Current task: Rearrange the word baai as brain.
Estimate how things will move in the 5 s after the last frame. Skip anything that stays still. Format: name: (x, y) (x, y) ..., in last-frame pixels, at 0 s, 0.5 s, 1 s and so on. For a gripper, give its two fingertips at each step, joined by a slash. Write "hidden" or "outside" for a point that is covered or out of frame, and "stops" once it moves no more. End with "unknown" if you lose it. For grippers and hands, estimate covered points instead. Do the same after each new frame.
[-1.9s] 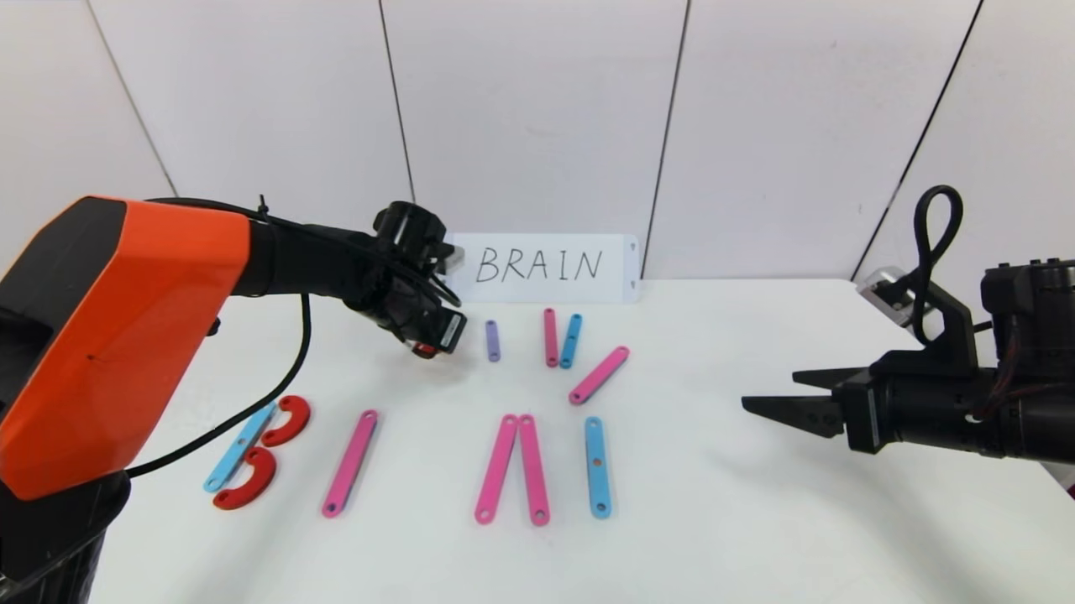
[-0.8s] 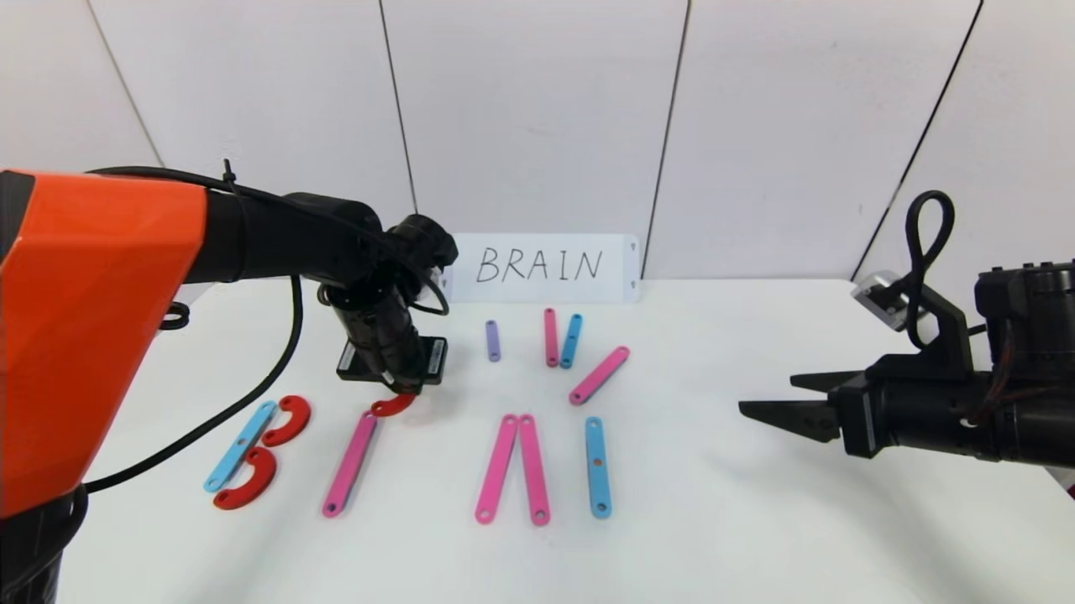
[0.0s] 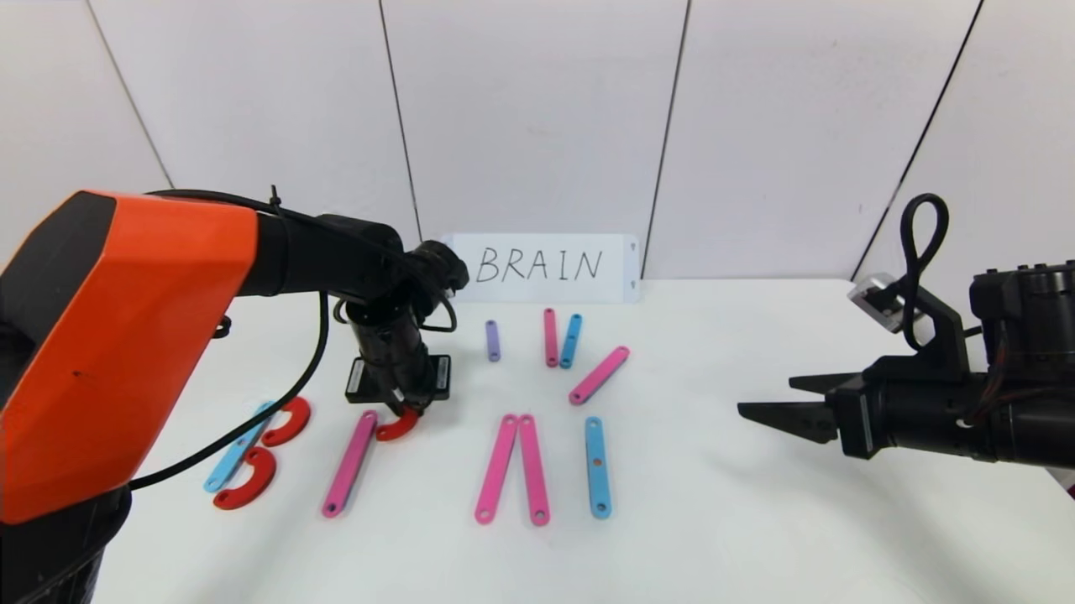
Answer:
short purple bar: (492, 341) (492, 341) (492, 341) (492, 341) (492, 341) (492, 341) (492, 341) (488, 341) (481, 342) (473, 342) (469, 341)
robot's left gripper: (404, 407)/(416, 407) (406, 415)/(417, 415) (400, 417)/(426, 417) (383, 410)/(456, 409) (397, 372)/(471, 368) (428, 342)/(493, 336) (437, 329)/(498, 328) (444, 334)/(505, 333) (453, 336)/(497, 337) (471, 337)/(479, 338) (468, 335)/(476, 335)

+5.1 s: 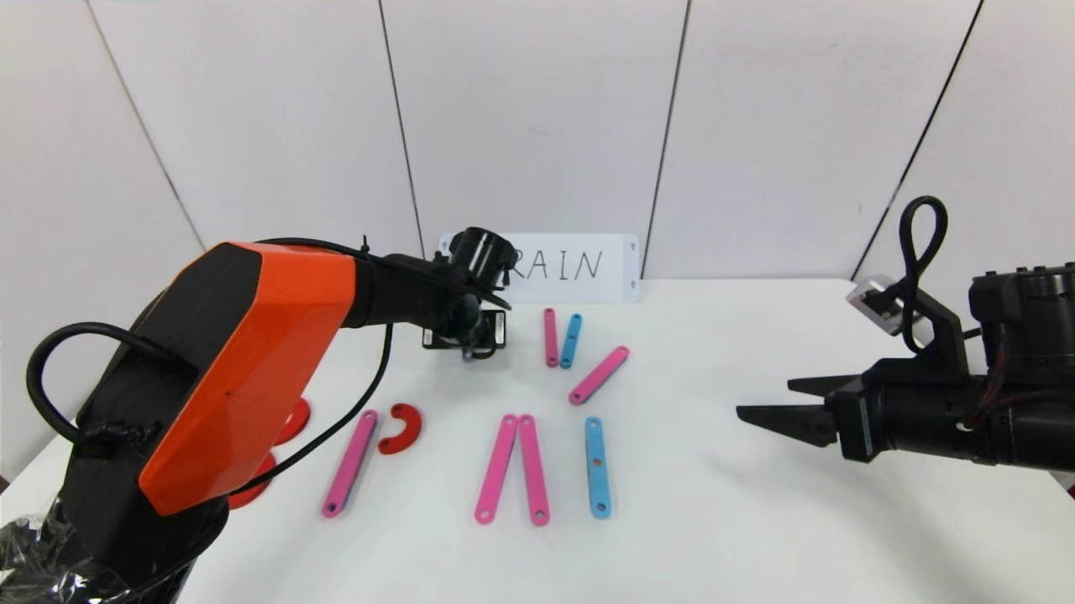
short purple bar: (469, 341) (450, 342) (426, 377) (403, 414) (387, 445) (391, 472) (388, 487) stops
robot's left gripper: (466, 334)/(474, 334) (444, 337)/(453, 337) (416, 363)/(427, 361) (395, 407)/(407, 403) (378, 442)/(390, 436) (382, 466)/(393, 460) (376, 482)/(388, 476) (374, 486)/(386, 481) (377, 484)/(389, 479) (376, 485)/(388, 480) (372, 483)/(397, 473)

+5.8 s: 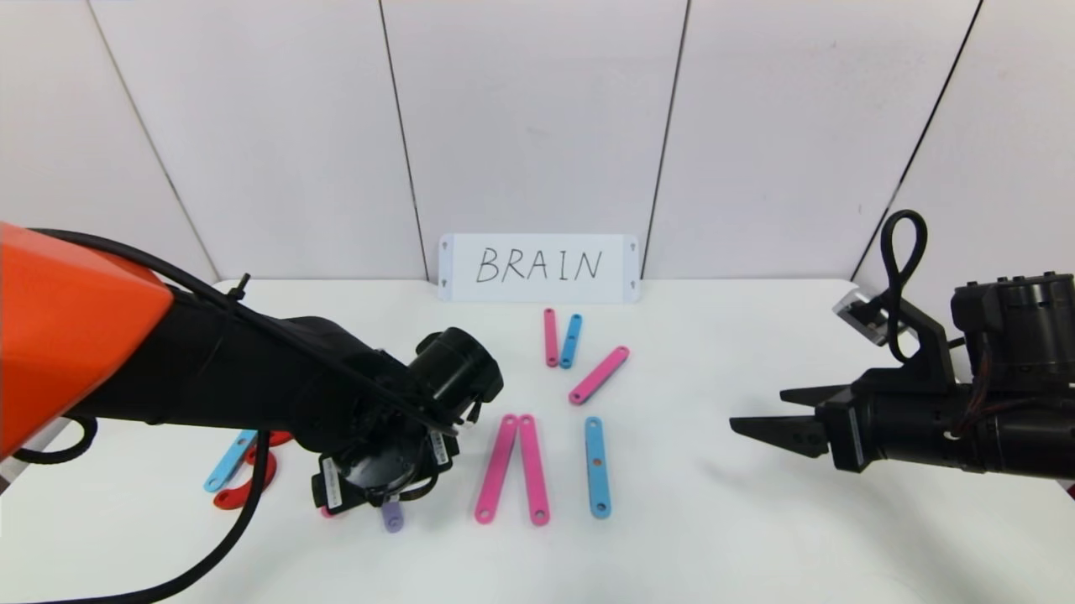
robot's left gripper: (345, 481)/(433, 450) (349, 442)/(441, 427) (344, 368)/(427, 360) (318, 315)/(387, 313) (282, 300)/(342, 303) (274, 285)/(334, 289) (273, 283)/(334, 288) (275, 286)/(335, 290) (282, 290)/(342, 295) stops
robot's right gripper: (743, 420)/(791, 397) (741, 426)/(788, 400) (742, 424)/(789, 399) (740, 424)/(788, 399) (739, 406)/(789, 384) (690, 341)/(754, 326) (617, 328)/(687, 324) (590, 350)/(659, 349) (577, 365)/(644, 364) (579, 371)/(639, 369) (601, 371)/(616, 371)

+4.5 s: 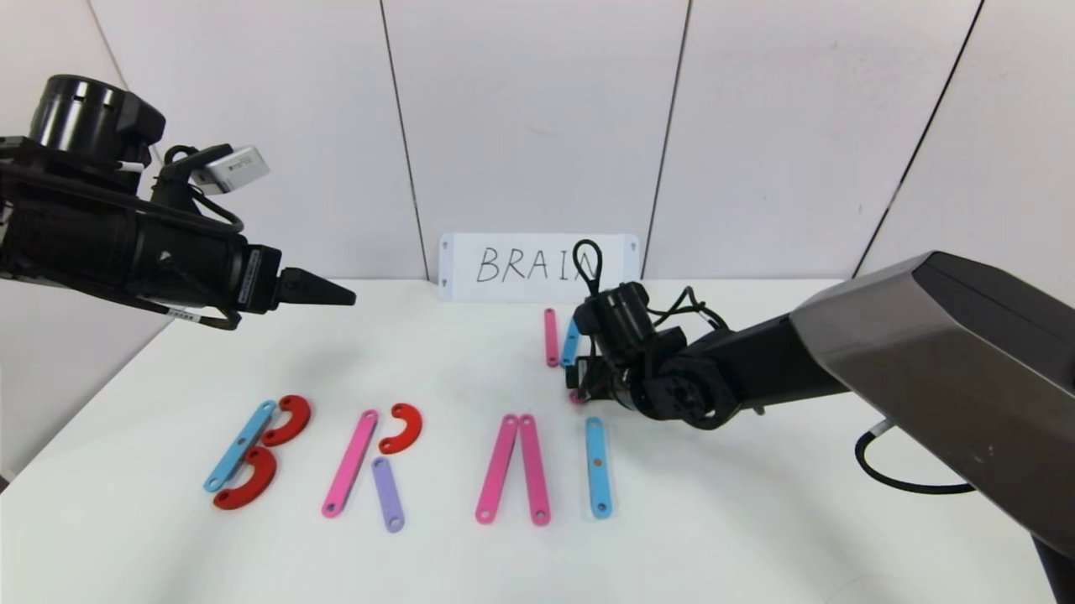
long pink bar: (598, 374) (602, 376) (610, 369) (633, 380) (657, 417) (665, 439) (664, 446) stops
robot's right gripper: (578, 370)/(640, 369) (600, 371)/(617, 371) (608, 365)/(617, 365) (630, 369)/(641, 369) (661, 417)/(673, 418) (662, 437)/(674, 438) (659, 441)/(674, 442) (638, 436)/(700, 440) (619, 375)/(697, 377) (592, 321)/(664, 319) (574, 315)/(637, 311)

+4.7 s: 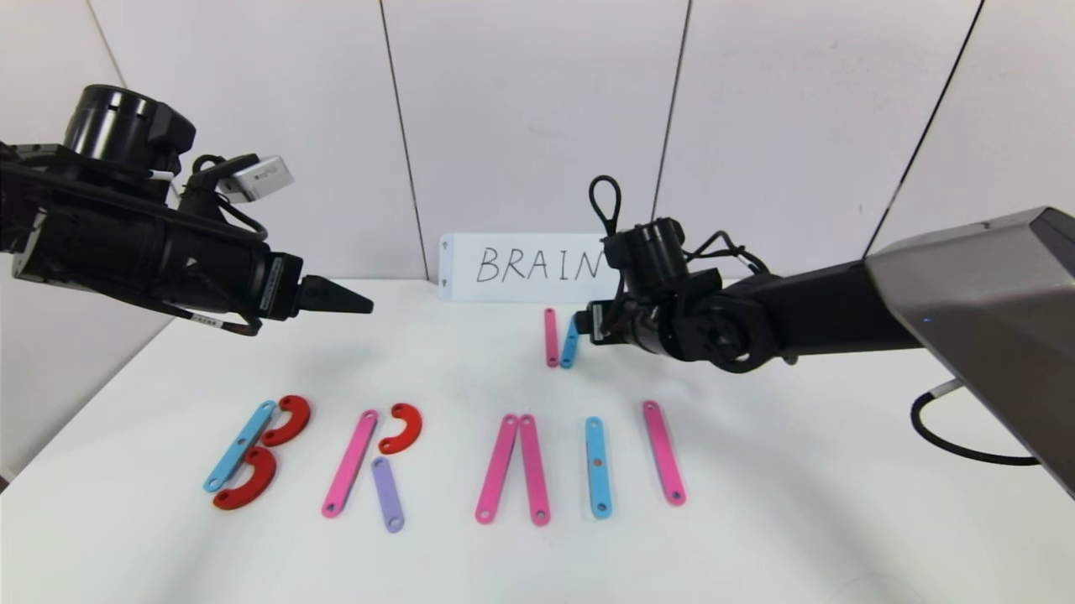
long blue bar: (571, 341) (571, 341) (571, 341) (571, 341) (573, 341) (587, 341) (590, 340) (606, 336) (646, 347) (690, 386) (700, 420)
robot's right gripper: (585, 316)/(652, 313) (569, 318)/(631, 313) (568, 325)/(627, 320) (570, 330)/(629, 326) (572, 335)/(620, 330) (590, 336)/(599, 335) (591, 337)/(599, 337) (602, 324)/(611, 324) (643, 330)/(652, 329) (689, 376)/(698, 373) (694, 414)/(702, 410)

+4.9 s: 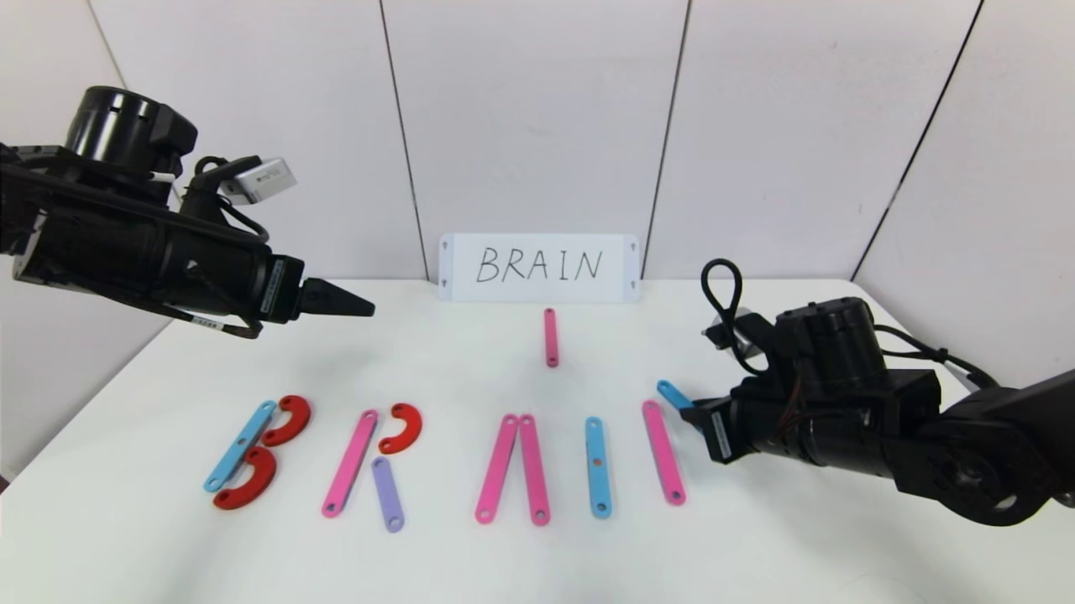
long blue bar: (699, 418) (705, 437) stops
robot's right gripper: (693, 410)/(702, 406) (697, 429)/(706, 425) (695, 428)/(703, 425) (692, 432)/(711, 425) (678, 428)/(735, 408) (653, 384)/(717, 366) (591, 349)/(654, 334) (556, 332)/(616, 318) (537, 336)/(594, 322) (532, 344)/(585, 330) (549, 341)/(566, 336)

